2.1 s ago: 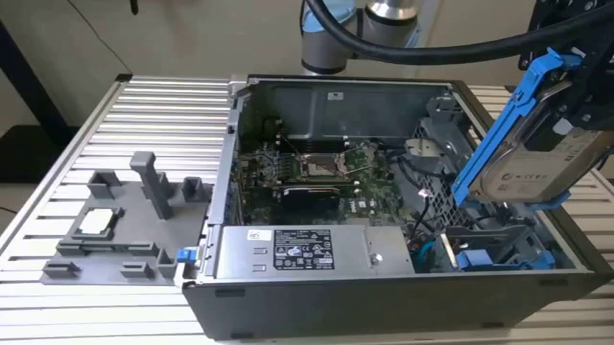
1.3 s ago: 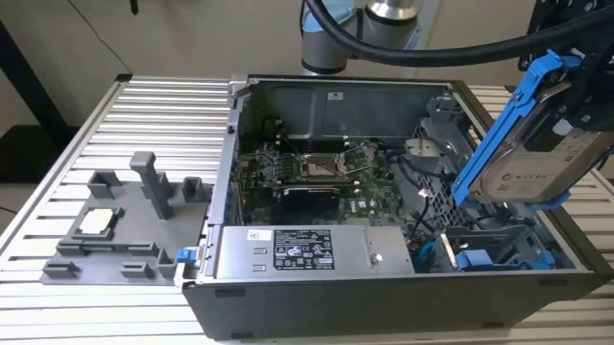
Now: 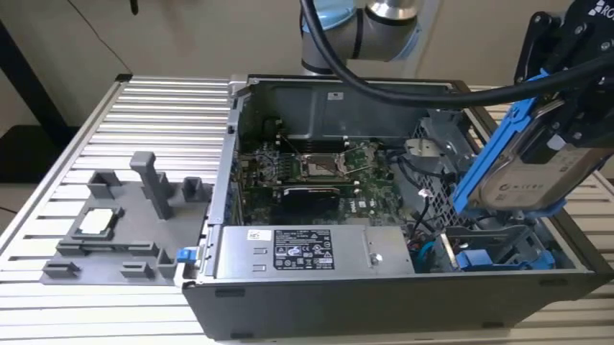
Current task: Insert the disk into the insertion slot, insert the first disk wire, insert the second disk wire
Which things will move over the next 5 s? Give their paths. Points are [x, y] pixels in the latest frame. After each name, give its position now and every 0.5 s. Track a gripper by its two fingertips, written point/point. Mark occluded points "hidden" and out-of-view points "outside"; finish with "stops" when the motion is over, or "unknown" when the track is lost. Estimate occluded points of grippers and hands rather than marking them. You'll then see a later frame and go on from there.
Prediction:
hard disk in blue caddy: [543, 154] [538, 161] [535, 168] [531, 173] [529, 178] [526, 183] [524, 187] [521, 192] [519, 196] [516, 201] [514, 205]
gripper: [517, 143]/[531, 160] [515, 148]/[528, 165] [512, 153]/[526, 170] [510, 158]/[524, 175] [510, 162]/[523, 179] [509, 166]/[522, 183] [507, 171]/[520, 188] [505, 175]/[518, 192] [504, 179]/[516, 196] [503, 184]/[515, 201] [502, 188]/[513, 205]

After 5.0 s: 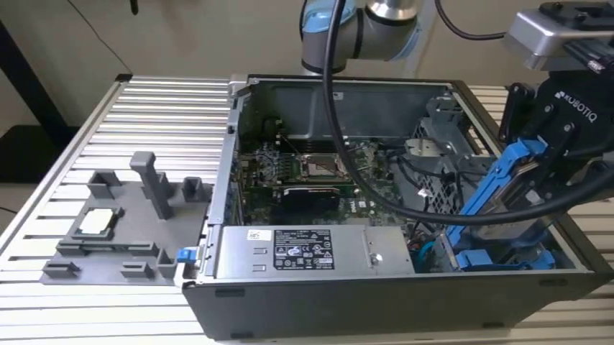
hard disk in blue caddy: [514, 205] [512, 210] [508, 215] [505, 219] [502, 223] [500, 227] [498, 230] [497, 232] [482, 257] [479, 265] [479, 265]
gripper: [502, 188]/[513, 205] [498, 193]/[510, 210] [494, 198]/[505, 215] [491, 203]/[501, 220] [487, 208]/[497, 224] [483, 212]/[493, 229] [481, 215]/[491, 232] [481, 216]/[490, 232] [479, 213]/[492, 235] [484, 207]/[497, 229] [493, 194]/[508, 217]

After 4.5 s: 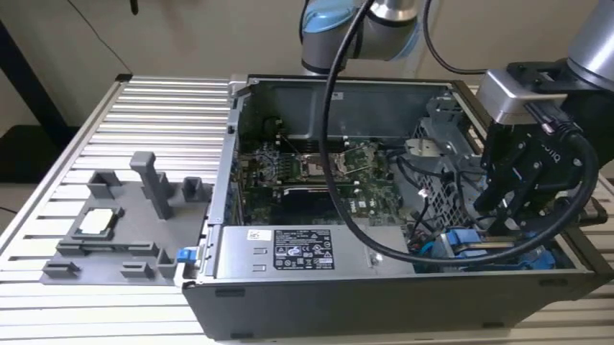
gripper: [484, 207]/[497, 229] [493, 194]/[508, 217] [500, 186]/[516, 209] [508, 181]/[523, 204] [519, 178]/[535, 201] [514, 175]/[530, 196] [507, 172]/[523, 192] [507, 172]/[523, 192] [507, 172]/[523, 192] [509, 175]/[521, 189] [512, 179]/[517, 185]

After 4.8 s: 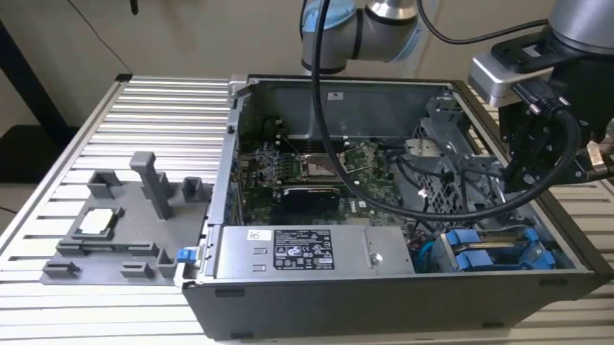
black disk wire: [474, 181] [474, 181] [475, 181] [478, 182] [479, 184] [480, 185] [480, 187] [481, 188] stops
gripper: [511, 178]/[518, 187] [512, 179]/[517, 185] [513, 181]/[518, 187] [519, 185]/[524, 191] [521, 188]/[526, 194] [521, 190]/[526, 196] [521, 191]/[526, 197] [524, 194]/[529, 200] [525, 199]/[530, 205] [524, 204]/[529, 211] [522, 205]/[527, 212]

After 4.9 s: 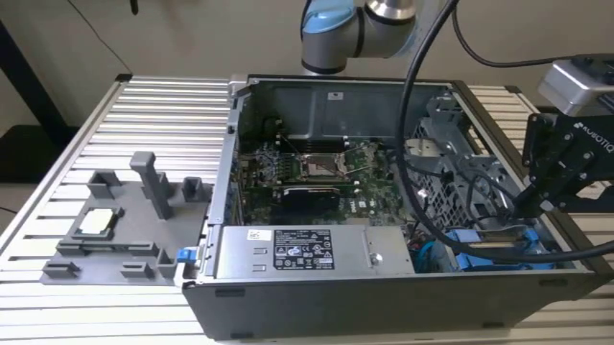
gripper: [523, 205]/[528, 212] [520, 205]/[525, 212] [520, 206]/[525, 212] [518, 206]/[523, 213] [517, 211]/[521, 218] [515, 214]/[519, 221] [513, 216]/[517, 222] [513, 218]/[517, 224] stops

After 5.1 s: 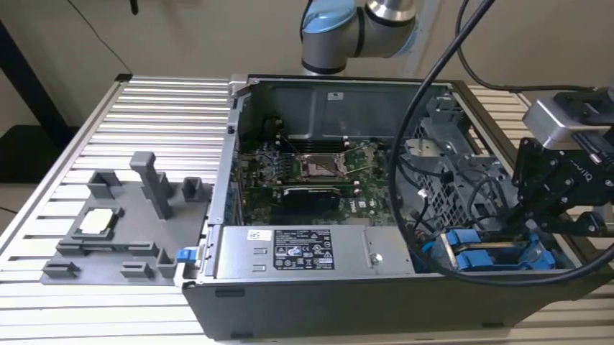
gripper: [511, 221]/[515, 228] [509, 223]/[513, 230] [507, 225]/[511, 232] [506, 224]/[511, 234] [514, 214]/[521, 226] [524, 203]/[532, 215] [535, 191]/[544, 203] [537, 188]/[546, 200] [534, 183]/[542, 195] [524, 173]/[532, 184] [514, 163]/[521, 173]

